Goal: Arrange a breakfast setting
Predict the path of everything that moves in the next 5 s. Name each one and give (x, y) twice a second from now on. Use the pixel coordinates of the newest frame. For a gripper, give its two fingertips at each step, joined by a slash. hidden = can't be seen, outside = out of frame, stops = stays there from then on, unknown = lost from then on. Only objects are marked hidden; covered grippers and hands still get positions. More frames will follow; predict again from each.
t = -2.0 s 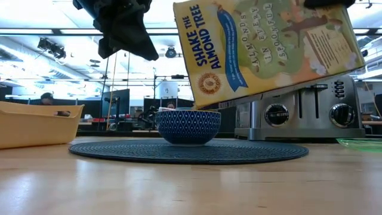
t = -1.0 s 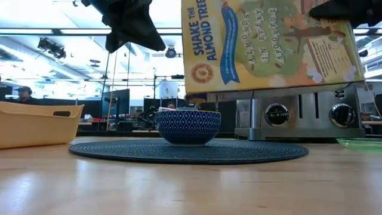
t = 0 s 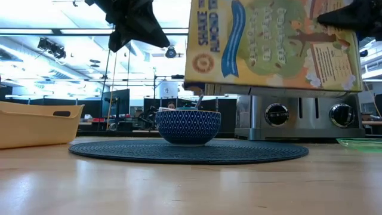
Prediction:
yellow cereal box: (274, 32) (275, 15) (274, 13) (272, 26) (265, 32) (261, 31) (259, 33) (261, 32) (263, 30) (261, 31) (254, 35)
robot's left gripper: (167, 45)/(167, 45) (169, 21)/(169, 21) outside outside (149, 23)/(149, 22) stops
robot's right gripper: (315, 19)/(309, 27) (319, 4)/(312, 12) (322, 4)/(315, 12) (310, 7)/(304, 14) (298, 6)/(293, 12) (295, 0)/(290, 7) outside/(287, 5) outside/(293, 5) outside outside/(294, 3) outside/(287, 3)

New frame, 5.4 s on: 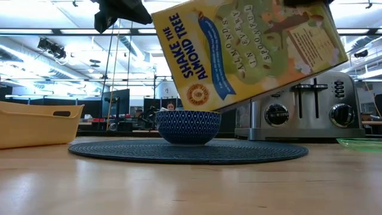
yellow cereal box: (249, 38) (251, 32) (264, 30) (263, 31) (263, 31) (264, 31) (268, 29) (275, 24) (284, 16) (310, 7) (325, 1)
robot's left gripper: (150, 22)/(150, 21) (150, 21)/(150, 21) (152, 19)/(152, 18) (152, 19)/(152, 18) (152, 19)/(152, 19) (152, 19)/(152, 19) (151, 16)/(151, 15) outside outside outside outside
robot's right gripper: (281, 4)/(277, 10) outside/(281, 4) outside/(293, 4) outside/(291, 4) outside/(291, 3) outside/(292, 3) outside/(298, 2) (312, 0)/(307, 7) outside/(314, 5) outside outside

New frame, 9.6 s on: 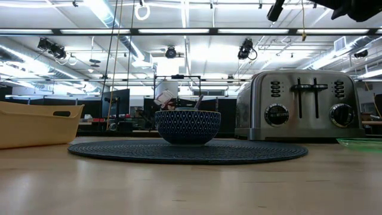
yellow cereal box: hidden hidden (194, 0) (154, 2) (113, 22) (91, 51) (89, 72) (91, 78) (92, 81) (92, 83) (94, 85)
robot's left gripper: outside outside outside outside outside (87, 16)/(87, 15) (101, 44)/(101, 44) (100, 46)/(100, 46) (100, 50)/(101, 50) (98, 50)/(102, 49) (103, 40)/(108, 38)
robot's right gripper: outside outside outside outside/(252, 3) outside/(252, 8) stops

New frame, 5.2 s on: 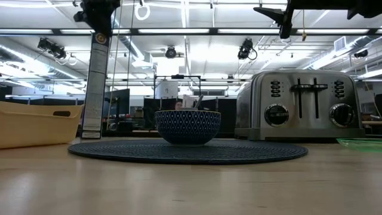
robot's left gripper: (104, 38)/(109, 36) (109, 24)/(114, 21) outside outside outside outside outside outside outside stops
robot's right gripper: outside/(251, 8) outside/(251, 6) outside/(252, 5) outside outside outside (161, 27)/(176, 38) (187, 76)/(201, 83) (192, 65)/(206, 72) (191, 79)/(204, 84) (191, 96)/(204, 100)

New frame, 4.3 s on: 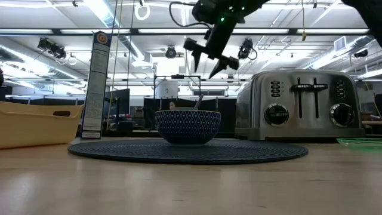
robot's right gripper: (195, 73)/(208, 79) (191, 92)/(204, 96) (190, 101)/(203, 106) (191, 101)/(199, 104) (192, 101)/(198, 103) (193, 101)/(195, 101) (192, 100)/(195, 101) (193, 101)/(195, 102) (192, 101)/(197, 103) (196, 103)/(201, 105) (194, 102)/(198, 104)

